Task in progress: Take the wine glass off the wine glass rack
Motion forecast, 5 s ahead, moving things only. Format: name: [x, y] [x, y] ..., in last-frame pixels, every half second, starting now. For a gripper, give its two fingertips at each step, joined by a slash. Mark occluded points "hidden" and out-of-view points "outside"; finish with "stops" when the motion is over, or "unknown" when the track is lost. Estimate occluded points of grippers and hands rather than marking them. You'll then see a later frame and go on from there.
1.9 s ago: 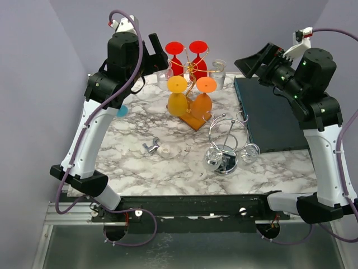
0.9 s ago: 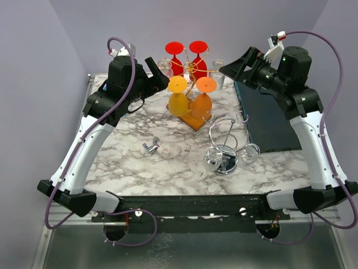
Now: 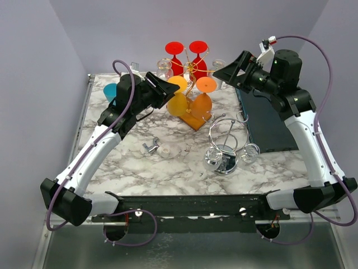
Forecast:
yellow wine glass: [177, 98] [178, 98] [177, 98] [176, 98] [175, 96] [175, 94] [175, 92] [178, 88] [182, 86] [186, 88] [186, 91]
robot's left gripper: [174, 93]/[178, 87] [173, 92]/[176, 87] [174, 89]/[175, 87] [174, 87]/[174, 87] [172, 86]/[172, 86] [169, 84]/[169, 84] [171, 81]/[171, 81] [172, 76]/[172, 76] [178, 74]/[178, 74] [183, 77]/[183, 77] [181, 79]/[182, 79]

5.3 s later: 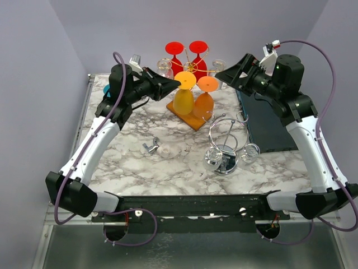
yellow wine glass: [184, 94] [183, 87] [182, 69] [184, 51] [182, 41] [183, 38] [185, 37] [185, 37] [190, 40] [198, 44] [188, 58]
robot's left gripper: [180, 83]/[180, 83] [175, 88]/[175, 87] [168, 61]/[168, 61] [165, 41]/[164, 41] [158, 29]/[158, 29] [156, 28]/[156, 28] [156, 29]/[156, 28] [155, 30]/[155, 30] [158, 34]/[158, 33] [168, 61]/[158, 46] [133, 91]/[144, 76]
robot's right gripper: [217, 75]/[229, 82] [219, 75]/[231, 82] [198, 69]/[208, 73] [200, 56]/[208, 59] [213, 46]/[215, 45] [216, 47]/[215, 48] [215, 45]/[210, 47] [211, 48]/[203, 48] [204, 49]/[203, 49] [206, 44]/[206, 44] [193, 60]/[193, 60]

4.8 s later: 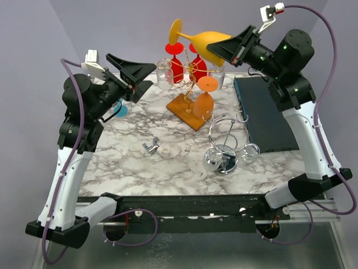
yellow wine glass: [204, 44] [163, 80] [154, 123] [163, 149] [173, 157] [177, 161] stops
robot's left gripper: [152, 81]/[155, 65] [100, 92]/[116, 76] [87, 95]/[106, 77] [90, 94]/[109, 77] [98, 96]/[118, 80] [105, 93]/[124, 77] [105, 92]/[123, 76] [107, 91]/[125, 76] [109, 91]/[126, 76] [115, 91]/[132, 76] [126, 92]/[141, 78]
robot's right gripper: [208, 46]/[208, 46] [165, 84]/[165, 84] [148, 126]/[148, 126] [157, 153]/[157, 153] [168, 163]/[168, 163] [173, 166]/[173, 166] [170, 166]/[173, 164] [163, 164]/[170, 157] [162, 161]/[172, 150] [172, 100]/[187, 94] [225, 56]/[237, 59]

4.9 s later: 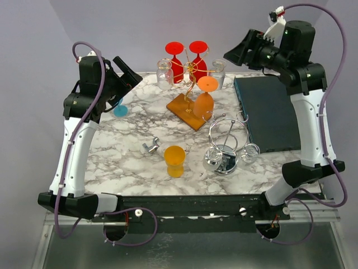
robot's left gripper: [125, 92]/[141, 78] [131, 93]/[146, 79] stops
robot's right gripper: [224, 56]/[236, 58] [224, 72]/[230, 77] [221, 81]/[224, 85] [217, 81]/[219, 85] [217, 81]/[219, 85] [214, 83]/[216, 86] [213, 84]/[214, 85] [214, 83]/[214, 83] [214, 84]/[214, 84] [214, 82]/[214, 82] [210, 81]/[210, 81]

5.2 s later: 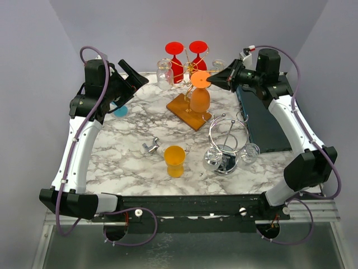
orange wine glass: [200, 92] [202, 85] [206, 85] [217, 85] [227, 72] [213, 46] [193, 34] [181, 33] [177, 36] [172, 42] [159, 61]
robot's left gripper: [133, 94]/[147, 80] [133, 94]/[147, 80] [132, 94]/[146, 80] [132, 94]/[146, 80] [135, 94]/[149, 80] [147, 77]/[157, 64] [161, 53]/[163, 41] [166, 48]/[163, 41] [163, 44]/[158, 41] [161, 43]/[161, 43] [158, 51]/[158, 51]
robot's right gripper: [208, 80]/[208, 80] [210, 73]/[210, 73] [215, 72]/[215, 72] [225, 71]/[225, 71] [236, 65]/[236, 65] [230, 32]/[230, 32] [213, 20]/[213, 20] [204, 21]/[204, 21] [204, 20]/[204, 20] [202, 24]/[198, 37] [214, 33]/[219, 49]

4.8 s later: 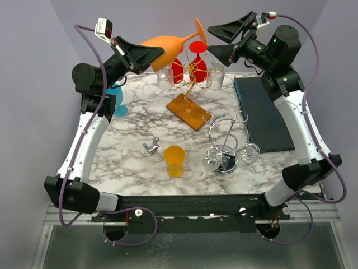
orange wine glass: [169, 48] [143, 82] [120, 112] [105, 121] [94, 119] [94, 112] [96, 109] [96, 108] [97, 107] stops
robot's left gripper: [163, 48]/[163, 48] [143, 69]/[143, 69] [131, 118]/[131, 118] [124, 122]/[124, 122] [101, 110]/[101, 110] [99, 103]/[99, 103] [100, 102]/[100, 102] [99, 102]/[101, 99] [97, 101]/[101, 97] [96, 99]/[101, 95] [96, 95]/[101, 90]
robot's right gripper: [209, 28]/[209, 46] [217, 42]/[228, 55] [219, 47]/[233, 58] [216, 51]/[232, 60] [214, 47]/[229, 56] [216, 47]/[231, 56] stops

